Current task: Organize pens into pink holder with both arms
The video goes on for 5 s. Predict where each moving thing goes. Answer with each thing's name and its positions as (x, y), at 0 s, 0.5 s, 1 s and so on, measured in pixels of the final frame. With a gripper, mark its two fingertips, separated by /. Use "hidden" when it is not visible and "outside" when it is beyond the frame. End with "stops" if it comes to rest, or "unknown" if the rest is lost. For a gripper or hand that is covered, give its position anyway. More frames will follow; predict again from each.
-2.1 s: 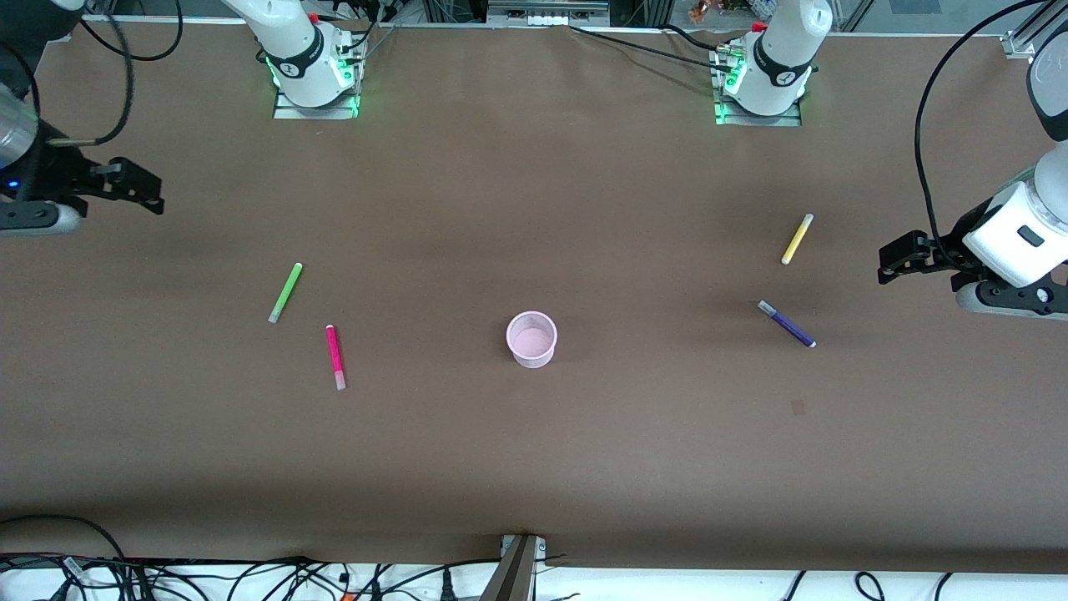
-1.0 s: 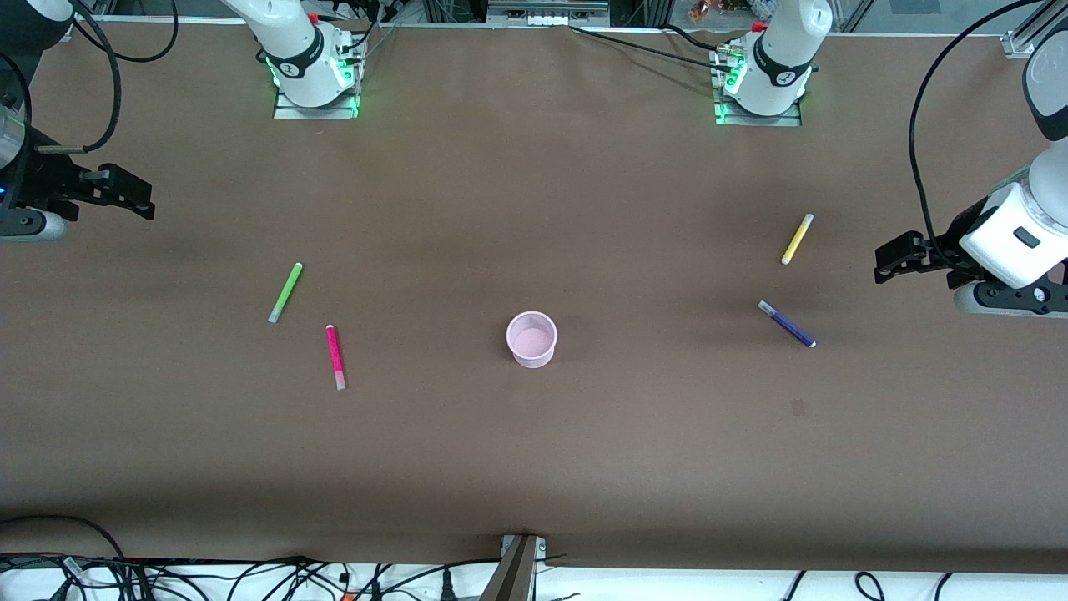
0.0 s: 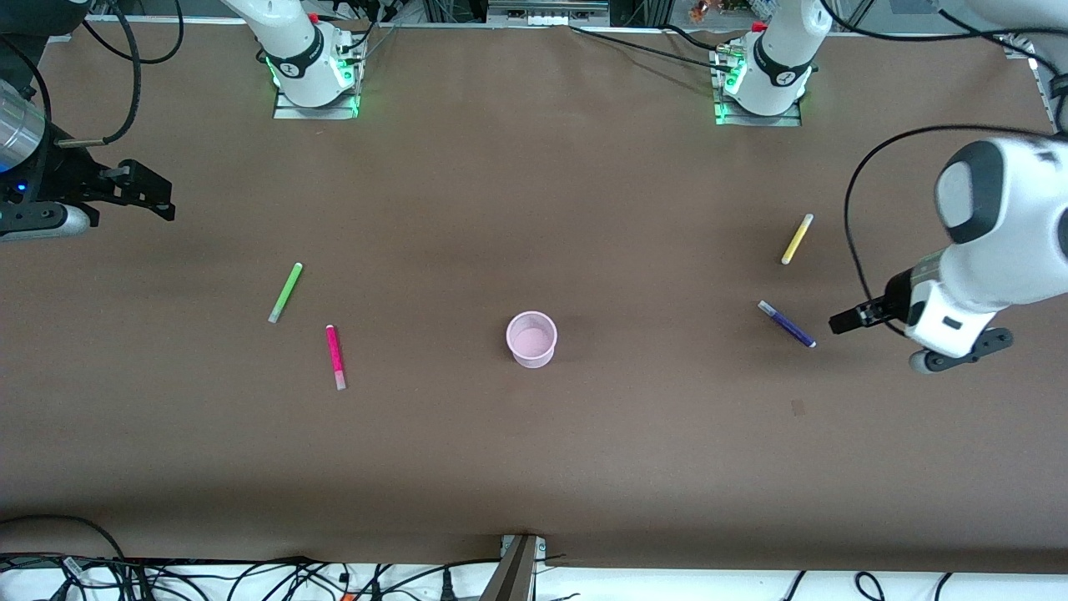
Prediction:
purple pen: (788, 324) (788, 324) (788, 324) (779, 329) (768, 337) (745, 341) (675, 335) (604, 329) (572, 329) (559, 333) (549, 333)
robot's left gripper: (833, 327)/(881, 310) (794, 343)/(827, 316) (783, 347)/(813, 322) (783, 347)/(803, 331) (790, 348)/(795, 343) (750, 361)/(755, 355) (657, 353)/(663, 346) (605, 344)/(611, 337) (581, 343)/(587, 336) (568, 354)/(574, 348) (558, 348)/(564, 343)
robot's right gripper: (100, 220)/(169, 215) (98, 220)/(167, 215) (96, 220)/(164, 216) (95, 220)/(164, 216) (95, 220)/(163, 216) (93, 222)/(162, 218) (100, 229)/(168, 225) (118, 242)/(183, 237) (130, 247)/(193, 242) stops

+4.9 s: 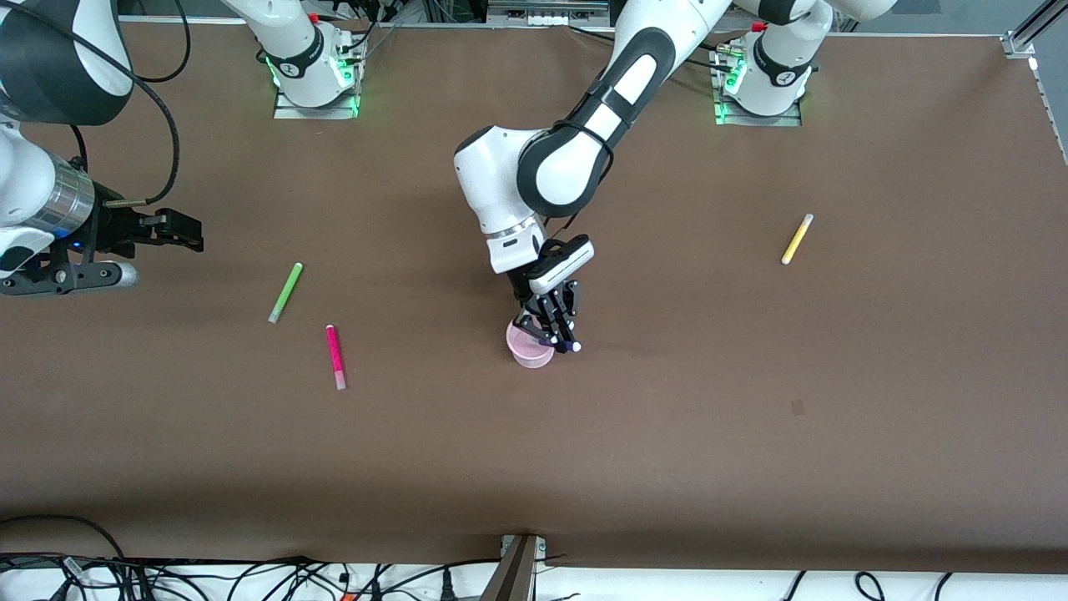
robot's left gripper: (562, 351)/(568, 345) (548, 342)/(555, 336) (551, 345)/(558, 340) (550, 347)/(566, 334) (560, 360)/(599, 326) (652, 349)/(705, 317) (796, 322)/(860, 310) (843, 302)/(908, 305) (891, 288)/(954, 297) (875, 293)/(937, 303) (878, 293)/(940, 303)
robot's right gripper: (135, 251)/(198, 246) (136, 251)/(198, 245) (143, 248)/(204, 242) (146, 249)/(207, 242) (143, 250)/(205, 244) (164, 261)/(222, 255) (240, 315)/(291, 306) (312, 337)/(354, 328) (315, 336)/(352, 328) (319, 336)/(340, 331) (324, 333)/(331, 332)

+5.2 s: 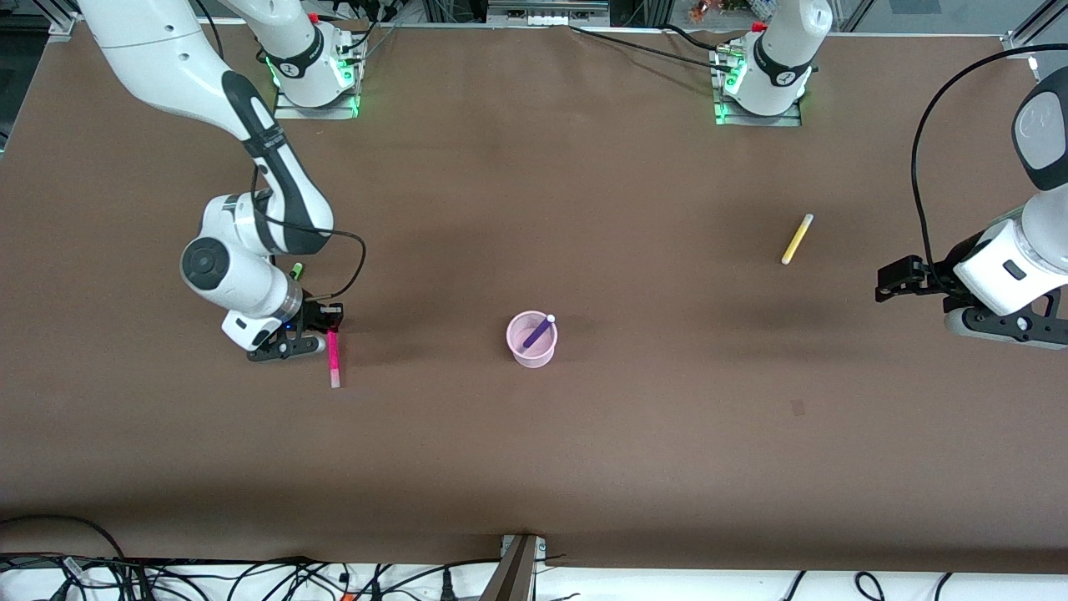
pink pen: (334, 354) (365, 332) (440, 301) (510, 297) (537, 303) (541, 305) (540, 313) (537, 333) stops
robot's right gripper: (325, 329)/(332, 328) (345, 306)/(353, 307) (444, 267)/(450, 271) (530, 270)/(535, 277) (544, 279)/(548, 286) (550, 278)/(555, 284) (546, 284)/(551, 290) (533, 289)/(546, 302) (499, 293)/(532, 317) (388, 309)/(432, 320) (211, 254)/(269, 255)

